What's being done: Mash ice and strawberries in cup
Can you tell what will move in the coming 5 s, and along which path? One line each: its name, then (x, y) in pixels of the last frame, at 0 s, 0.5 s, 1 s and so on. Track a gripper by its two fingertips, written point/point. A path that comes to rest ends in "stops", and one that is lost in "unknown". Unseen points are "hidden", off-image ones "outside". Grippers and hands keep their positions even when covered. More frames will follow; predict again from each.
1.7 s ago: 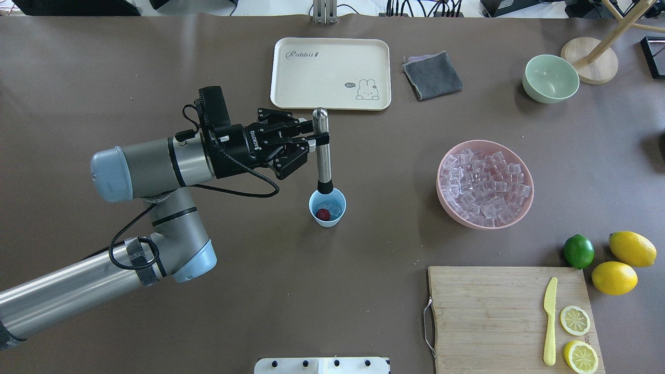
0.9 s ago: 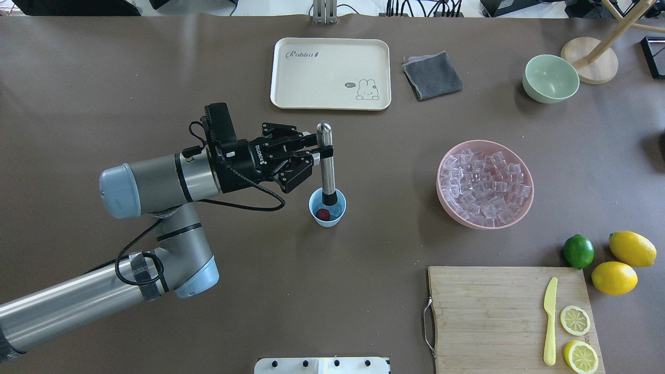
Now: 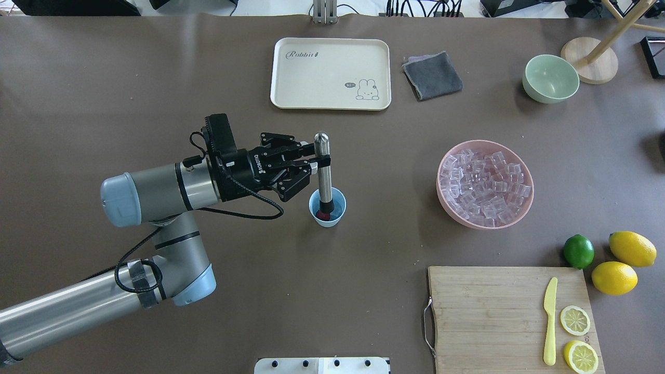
steel muddler with black tip: (324, 173) (324, 177) (323, 180) (328, 187) (328, 179) (328, 169) (327, 164) (324, 169) (327, 178) (333, 175) (325, 128)
robot's left gripper: (324, 147)/(330, 158) (324, 150)/(329, 161) (324, 153)/(329, 164) (329, 163)/(334, 173) (332, 150)/(338, 161) (327, 130)/(333, 141) (327, 139)/(333, 149) (326, 144)/(331, 154) (328, 150)/(333, 160) (334, 150)/(339, 161) (324, 100)/(330, 110)

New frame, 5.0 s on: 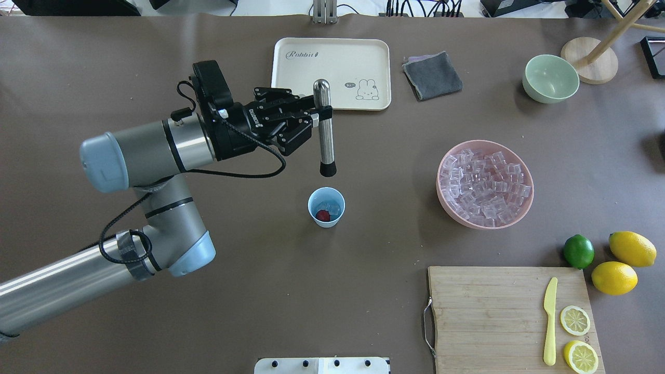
steel muddler with black tip: (325, 128) (287, 79) (216, 44) (82, 52) hidden hidden hidden hidden hidden hidden hidden
robot's left gripper: (324, 100)/(330, 110) (283, 42)/(290, 48) (204, 11)/(212, 12) (78, 26)/(84, 25) outside/(2, 62) outside outside outside outside outside outside

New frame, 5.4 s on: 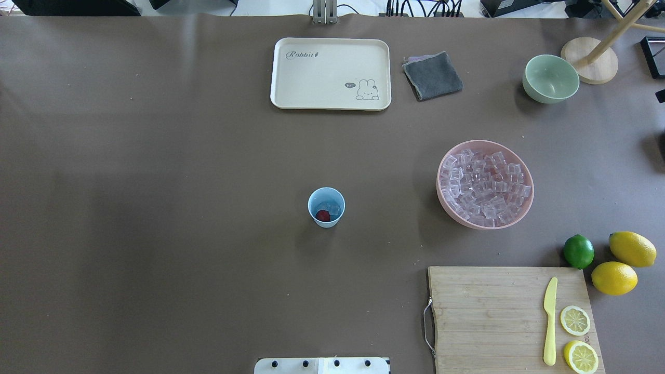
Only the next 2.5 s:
robot's right gripper: (661, 97)/outside (657, 84)/outside outside stops

